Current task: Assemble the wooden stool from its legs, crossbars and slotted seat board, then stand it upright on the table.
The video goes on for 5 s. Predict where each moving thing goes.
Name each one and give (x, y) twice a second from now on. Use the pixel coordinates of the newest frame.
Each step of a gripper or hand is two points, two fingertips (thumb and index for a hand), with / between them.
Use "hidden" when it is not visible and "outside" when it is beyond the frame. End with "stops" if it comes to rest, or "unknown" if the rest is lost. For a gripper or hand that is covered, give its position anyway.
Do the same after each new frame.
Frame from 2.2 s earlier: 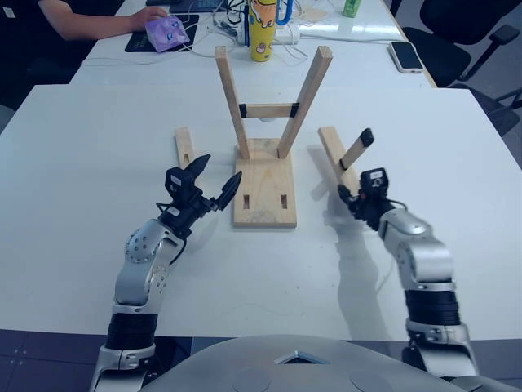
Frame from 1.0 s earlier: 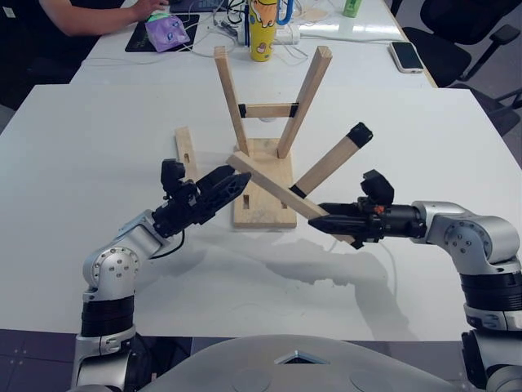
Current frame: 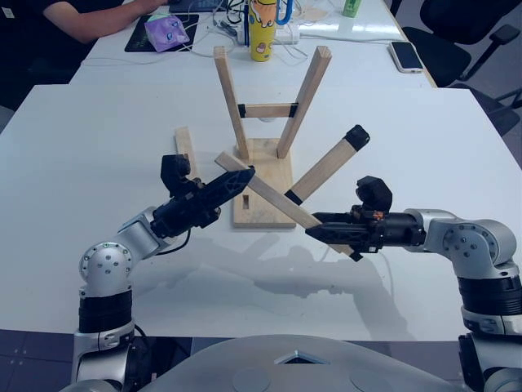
slotted wooden stool seat with two legs: (266, 155) (266, 155) (266, 155) (266, 153) (266, 147) (266, 144) (266, 143) (267, 143) stops
wooden leg with black-tipped crossbar: (299, 192) (268, 181) (237, 171) (222, 158) (233, 144) (241, 139) (245, 148) (249, 157) (256, 161) stops
left gripper: (253, 167)/(254, 171) (224, 157)/(226, 161) (195, 146)/(197, 151) (184, 134)/(189, 141) (200, 117)/(209, 131) (213, 111)/(225, 130) (222, 120)/(231, 142) (231, 129)/(238, 153) (242, 133)/(248, 156) (229, 140)/(240, 166) (181, 28)/(195, 36)
right gripper: (305, 231)/(312, 215) (303, 233)/(311, 211) (301, 236)/(309, 208) (298, 226)/(308, 199) (296, 200)/(308, 182) (291, 184)/(304, 173) (283, 185)/(292, 178) (276, 187)/(280, 183) (267, 190)/(270, 188) stops
human hand: (159, 6)/(169, 1) (159, 6)/(169, 1) (158, 7)/(168, 1) (158, 8)/(168, 2) (159, 8)/(169, 3) (159, 9)/(169, 3) outside outside outside (109, 18)/(114, 12) outside

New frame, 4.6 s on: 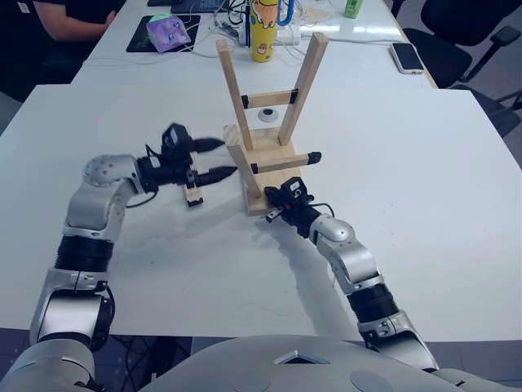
wooden leg with black-tipped crossbar: (257, 163) (258, 163) (257, 161) (253, 161) (246, 162) (239, 163) (233, 163) stops
slotted wooden leg: (188, 166) (188, 166) (188, 166) (188, 166) (188, 166) (188, 166) (188, 166) (187, 166) (185, 166) (131, 85) hidden
left gripper: (225, 142)/(237, 168) (170, 0)/(184, 2) (235, 37)/(243, 40) (259, 78)/(264, 78) (220, 125)/(228, 119) (180, 172)/(191, 160) (182, 175)/(198, 169) (181, 177)/(200, 175) (178, 178)/(194, 177) (124, 112)/(148, 109) (177, 31)/(198, 30)
right gripper: (264, 189)/(268, 187) (265, 189)/(268, 186) (264, 187)/(267, 185) (268, 189)/(272, 187) (281, 197)/(284, 194) (294, 204)/(296, 202) (292, 201)/(295, 198) (291, 198)/(293, 196) (290, 198)/(293, 195) (318, 176)/(323, 175) (335, 155)/(348, 153)
human hand: (109, 18)/(114, 12) outside outside (144, 5)/(154, 1) (141, 4)/(151, 0) (139, 3)/(148, 0) (138, 3)/(147, 0) (138, 3)/(148, 0) (141, 3)/(151, 0) (152, 7)/(160, 4) outside

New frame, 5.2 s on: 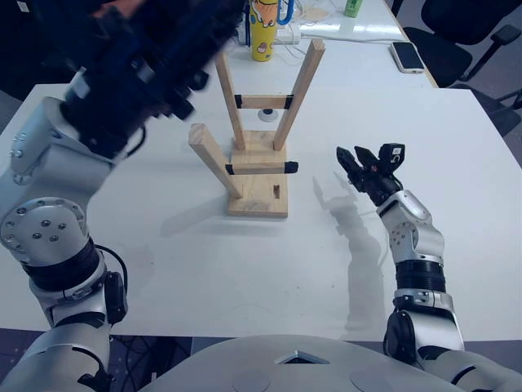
slotted wooden leg: hidden (354, 140) (337, 172) (335, 194) (332, 198) (352, 185) (376, 155) (348, 151) (321, 160) (309, 161) (298, 161)
left gripper: (230, 0)/(246, 0) (295, 176)/(311, 200) (282, 199)/(297, 219) (284, 212)/(296, 233) (284, 212)/(293, 233) (277, 208)/(286, 232) (265, 200)/(275, 227) (262, 195)/(271, 222) (260, 196)/(269, 224) stops
right gripper: (338, 147)/(355, 146) (358, 168)/(370, 161) (364, 169)/(369, 169) (373, 171)/(352, 162) (367, 176)/(354, 167) (383, 163)/(377, 155) (403, 135)/(400, 127) (369, 135)/(369, 122) (333, 150)/(335, 133) (314, 157)/(315, 135) (298, 160)/(301, 137)
human hand: outside (161, 9)/(169, 6) (160, 9)/(169, 6) (159, 9)/(168, 6) (157, 8)/(166, 5) (155, 7)/(164, 4) (153, 7)/(163, 3) (152, 7)/(162, 4) (151, 8)/(161, 5) stops

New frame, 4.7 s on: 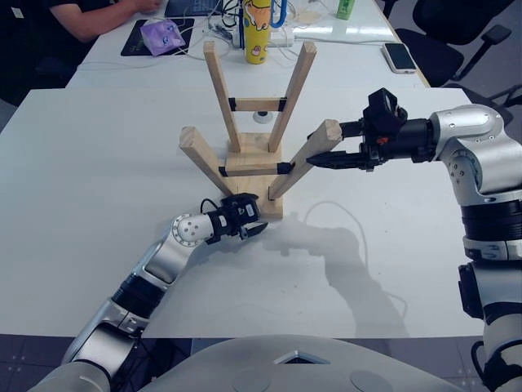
slotted wooden stool seat with two legs: (256, 148) (254, 146) (264, 143) (267, 136) (264, 131) (264, 130) (261, 130) stops
wooden leg with black-tipped crossbar: (223, 166) (220, 161) (226, 152) (230, 142) (229, 136) (231, 137) stops
slotted wooden leg: (304, 161) (294, 161) (296, 161) (298, 151) (298, 142) (301, 141) (303, 139) stops
left gripper: (259, 197)/(268, 224) (256, 194)/(266, 220) (261, 190)/(272, 214) (264, 184)/(276, 204) (263, 179)/(277, 196) (264, 179)/(279, 196) (265, 180)/(281, 197) (233, 158)/(248, 170) (194, 132)/(207, 137) (174, 114)/(181, 114) (189, 115)/(194, 115)
right gripper: (306, 160)/(308, 136) (293, 160)/(296, 137) (284, 175)/(289, 153) (316, 133)/(321, 120) (319, 72)/(322, 68) (276, 55)/(280, 52) (289, 46)/(291, 43) (320, 62)/(323, 60) (357, 85)/(360, 84) (371, 93)/(375, 92) (338, 106)/(342, 105)

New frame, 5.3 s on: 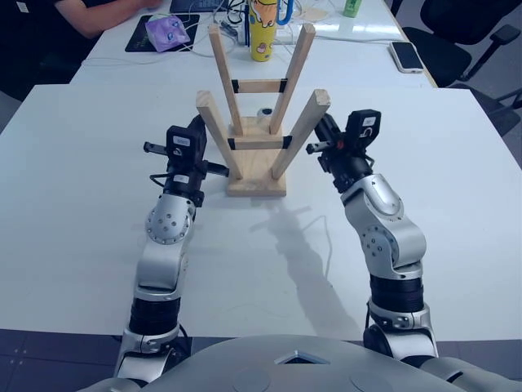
slotted wooden stool seat with two legs: (259, 129) (259, 129) (263, 136) (271, 148) (277, 154) (281, 161) (281, 172) (279, 170) (276, 158) (275, 162) (275, 170)
wooden leg with black-tipped crossbar: (232, 137) (231, 139) (218, 135) (201, 127) (207, 125) (212, 125) (213, 132) (217, 133) (222, 129) (221, 132) (219, 137)
slotted wooden leg: (300, 134) (300, 135) (274, 147) (232, 166) (225, 168) (219, 172) (213, 183) (214, 159) (218, 113) (217, 114) (214, 127)
left gripper: (198, 115)/(201, 115) (192, 172)/(195, 173) (222, 207)/(223, 209) (215, 192)/(216, 195) (215, 197)/(217, 200) (215, 202)/(217, 204) (211, 207)/(213, 209) (206, 198)/(209, 201) (201, 181)/(203, 184) (190, 188)/(195, 197) (178, 201)/(188, 217)
right gripper: (318, 114)/(322, 113) (309, 129)/(312, 127) (274, 140)/(275, 138) (262, 167)/(262, 164) (301, 175)/(303, 173) (331, 184)/(334, 183) (324, 200)/(327, 197) (324, 201)/(326, 198) (327, 193)/(330, 190) (338, 204)/(343, 197) (351, 220)/(358, 208)

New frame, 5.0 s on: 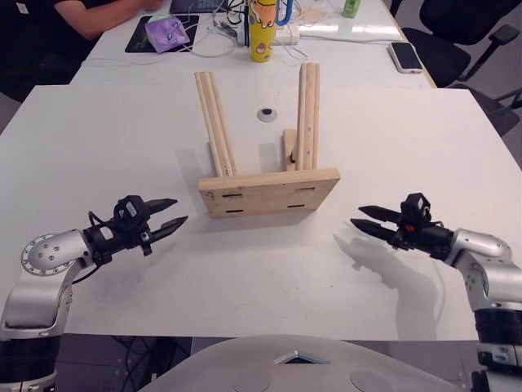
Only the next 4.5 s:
slotted wooden stool seat with two legs: (275, 170) (275, 172) (276, 174) (287, 184) (289, 180) (285, 166) (281, 155) (284, 150) (272, 110) (258, 63)
wooden leg with black-tipped crossbar: (219, 137) (220, 139) (222, 140) (228, 154) (231, 160) (229, 160) (228, 159) (232, 150) (228, 117) (220, 76)
slotted wooden leg: (214, 127) (216, 129) (217, 130) (226, 161) (228, 185) (224, 200) (221, 212) (224, 199) (219, 155) (216, 111)
left gripper: (178, 201)/(188, 217) (195, 197)/(202, 214) (212, 193)/(217, 211) (208, 187)/(212, 202) (188, 200)/(191, 212) (160, 226)/(162, 235) (155, 259)/(155, 268) (235, 268)/(234, 274) (251, 218)/(252, 221) (227, 161)/(229, 164)
right gripper: (351, 220)/(358, 208) (334, 212)/(341, 197) (318, 204)/(325, 187) (353, 198)/(359, 182) (373, 207)/(379, 196) (375, 228)/(379, 222) (366, 265)/(367, 261) (328, 278)/(328, 273) (299, 219)/(301, 216) (285, 160)/(287, 157)
human hand: (153, 8)/(162, 4) (153, 7)/(163, 4) (154, 7)/(164, 3) (154, 7)/(164, 3) (155, 7)/(165, 4) (156, 8)/(166, 5) (157, 10)/(166, 6) (154, 7)/(163, 3) (141, 4)/(151, 0) outside

